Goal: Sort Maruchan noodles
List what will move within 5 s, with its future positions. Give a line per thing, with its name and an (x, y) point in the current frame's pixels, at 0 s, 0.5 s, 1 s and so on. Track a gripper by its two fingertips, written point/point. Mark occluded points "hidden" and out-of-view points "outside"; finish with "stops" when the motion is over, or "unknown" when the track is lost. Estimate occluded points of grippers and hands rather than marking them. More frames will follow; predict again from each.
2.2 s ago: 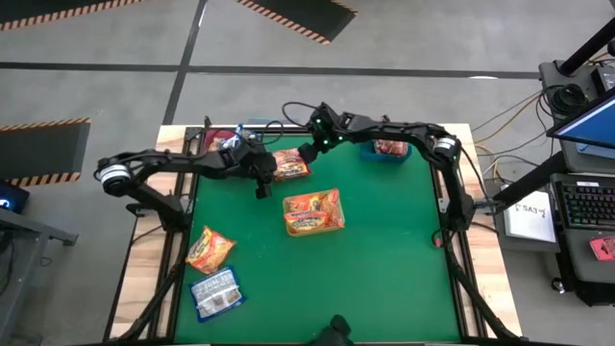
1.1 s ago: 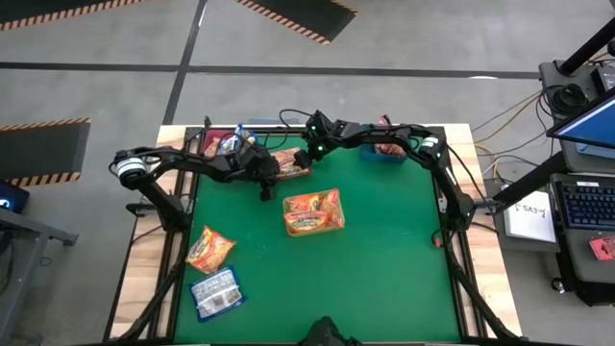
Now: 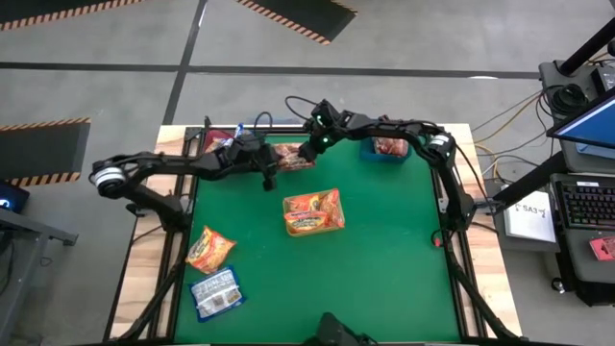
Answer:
red Maruchan noodle packet: (292, 157) (320, 141) (369, 133) (378, 137) (374, 140) (370, 139) stops
robot's left gripper: (284, 158)/(286, 164) (275, 142)/(277, 148) (274, 141)/(276, 147) (273, 143)/(276, 149) (273, 143)/(276, 149) (273, 143)/(276, 149) (273, 144)/(275, 150) (274, 165)/(275, 171) (255, 192)/(257, 198) (209, 228)/(212, 233) (202, 244)/(205, 250)
robot's right gripper: (299, 154)/(299, 154) (325, 140)/(325, 140) (382, 129)/(382, 129) (384, 133)/(384, 133) (377, 133)/(378, 133) (360, 136)/(366, 132) (357, 131)/(357, 131) (356, 123)/(356, 123) (339, 143)/(339, 143) (340, 165)/(340, 165) (347, 169)/(347, 169)

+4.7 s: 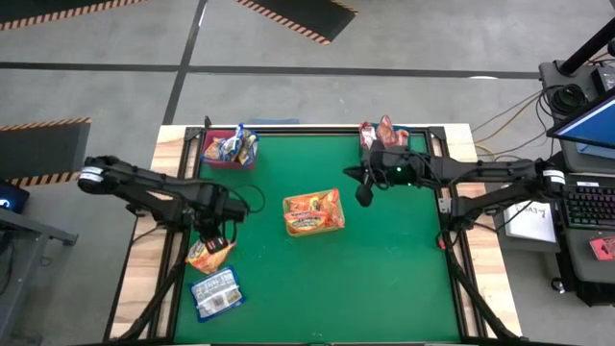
orange Maruchan noodle packet: (209, 250) (209, 250) (214, 251) (223, 253) (234, 249) (248, 246) (251, 245) stops
robot's left gripper: (203, 235)/(206, 240) (207, 243)/(209, 249) (218, 240)/(220, 246) (238, 251)/(238, 257) (220, 248)/(221, 254) (254, 242)/(254, 249) (246, 233)/(246, 239) (259, 241)/(259, 248) (257, 244)/(256, 250) stops
robot's right gripper: (343, 171)/(343, 171) (347, 169)/(347, 169) (347, 169)/(347, 169) (347, 169)/(347, 169) (347, 170)/(347, 170) (347, 170)/(347, 170) (348, 172)/(348, 172) (347, 178)/(347, 178) (346, 195)/(346, 195) (348, 215)/(348, 215) (350, 233)/(350, 233)

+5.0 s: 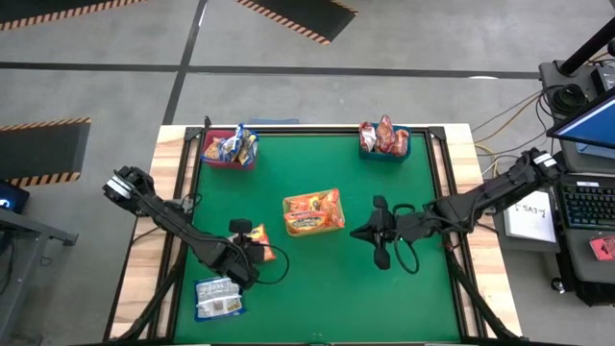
orange Maruchan noodle packet: (254, 246) (267, 253) (272, 258) (278, 263) (276, 263) stops
robot's left gripper: (254, 246)/(254, 249) (269, 253)/(269, 256) (276, 262)/(276, 265) (265, 268)/(265, 271) stops
robot's right gripper: (350, 233)/(350, 233) (344, 243)/(344, 243) (339, 250)/(339, 250) (328, 259)/(328, 259) (311, 263)/(313, 260) (298, 268)/(308, 257) (287, 266)/(298, 255) (279, 269)/(289, 256) (277, 267)/(284, 257) stops

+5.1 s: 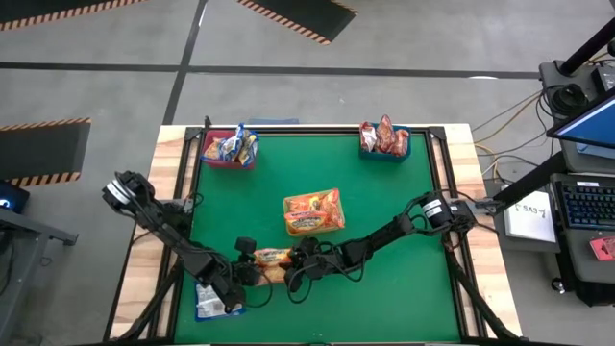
orange Maruchan noodle packet: (273, 266) (273, 269) (273, 269) (271, 271) (279, 264) (301, 217) (307, 198) (312, 194) (313, 195) (313, 197) (309, 204)
robot's left gripper: (263, 269)/(262, 272) (258, 269)/(258, 273) (255, 255)/(255, 258) (256, 253)/(256, 256) (256, 249)/(257, 253) (258, 246)/(258, 250) (272, 229)/(272, 233) (282, 209)/(283, 212) (290, 215)/(290, 218) (294, 225)/(293, 228) (294, 228)/(294, 231)
robot's right gripper: (279, 264)/(282, 261) (279, 264)/(281, 262) (279, 264)/(280, 262) (278, 266)/(278, 264) (286, 259)/(287, 257) (307, 215)/(308, 213) (313, 192)/(313, 190) (318, 184)/(318, 182) (317, 180)/(317, 178) (314, 189)/(314, 187) (313, 200)/(313, 198)

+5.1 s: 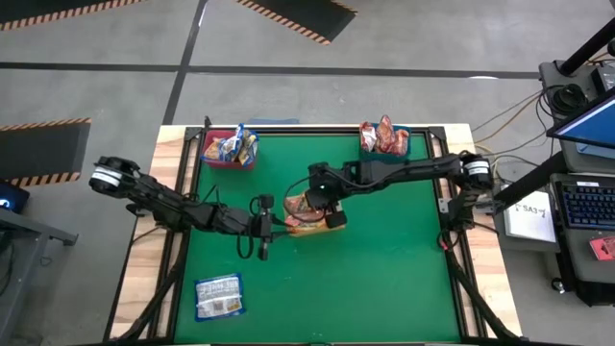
robot's left gripper: (294, 228)/(294, 231) (290, 215)/(290, 218) (291, 196)/(293, 208) (298, 191)/(300, 207) (299, 197)/(300, 206) (299, 203)/(299, 204) (298, 205)/(298, 205) (297, 206)/(297, 206) (295, 210)/(295, 210) (289, 210)/(289, 210) (287, 209)/(287, 209)
robot's right gripper: (313, 202)/(312, 200) (309, 205)/(307, 200) (307, 210)/(304, 199) (306, 214)/(302, 203) (306, 213)/(303, 203) (316, 204)/(315, 195) (321, 207)/(320, 199) (320, 208)/(320, 200) (318, 201)/(318, 199) stops

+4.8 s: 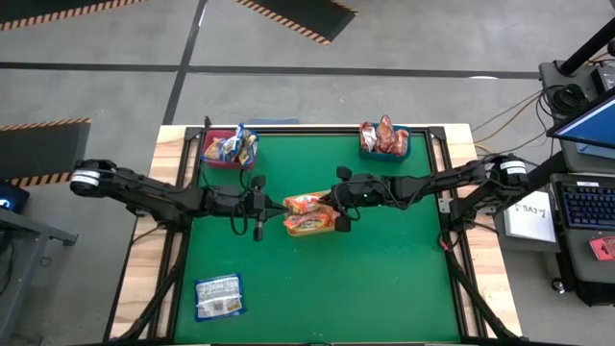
blue and white noodle packet: (219, 297) (219, 297) (219, 297) (219, 297) (219, 297) (219, 297) (219, 297) (219, 297) (220, 295) (224, 291) (230, 286)
robot's left gripper: (289, 210)/(289, 210) (284, 209)/(284, 209) (281, 221)/(281, 221) (275, 245)/(275, 245) (269, 271)/(269, 271) (251, 300)/(251, 300) (224, 321)/(224, 321) (223, 301)/(224, 308) (216, 289)/(218, 306) (219, 286)/(220, 297) (231, 285)/(231, 285)
robot's right gripper: (317, 201)/(317, 201) (318, 203)/(319, 196) (328, 210)/(328, 200) (330, 232)/(329, 223) (332, 234)/(330, 225) (332, 234)/(331, 225) (333, 235)/(331, 227) (335, 243)/(333, 234) stops

